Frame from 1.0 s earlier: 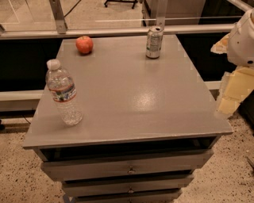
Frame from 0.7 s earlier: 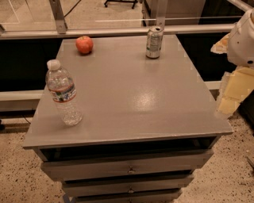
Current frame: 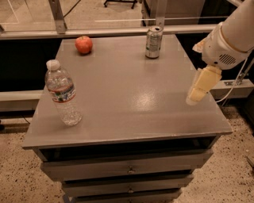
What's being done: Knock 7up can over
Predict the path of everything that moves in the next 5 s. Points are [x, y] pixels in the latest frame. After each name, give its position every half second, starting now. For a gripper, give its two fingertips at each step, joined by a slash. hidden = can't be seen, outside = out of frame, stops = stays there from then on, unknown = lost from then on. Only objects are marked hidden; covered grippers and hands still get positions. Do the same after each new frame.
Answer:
silver and green 7up can: [154, 42] [154, 42] [154, 42] [154, 42] [153, 42] [152, 42] [151, 42] [140, 43] [137, 52] [137, 58] [135, 65]
robot gripper: [190, 102]/[194, 48] [173, 84]/[183, 40] [161, 72]/[174, 35] [153, 61]/[164, 31] [149, 55]/[158, 31] [148, 50]/[153, 33] [146, 46]/[149, 35] [138, 49]/[138, 37] [136, 59]/[133, 47] [139, 66]/[131, 53] [138, 73]/[129, 60]

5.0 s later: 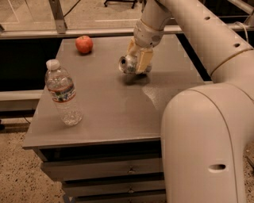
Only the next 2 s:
silver and green 7up can: [135, 65] [133, 70] [130, 71] [128, 69] [124, 66]
robot gripper: [138, 73]/[129, 60] [141, 79]/[126, 61] [149, 82]/[118, 50] [159, 79]/[134, 43] [176, 71]/[158, 29]

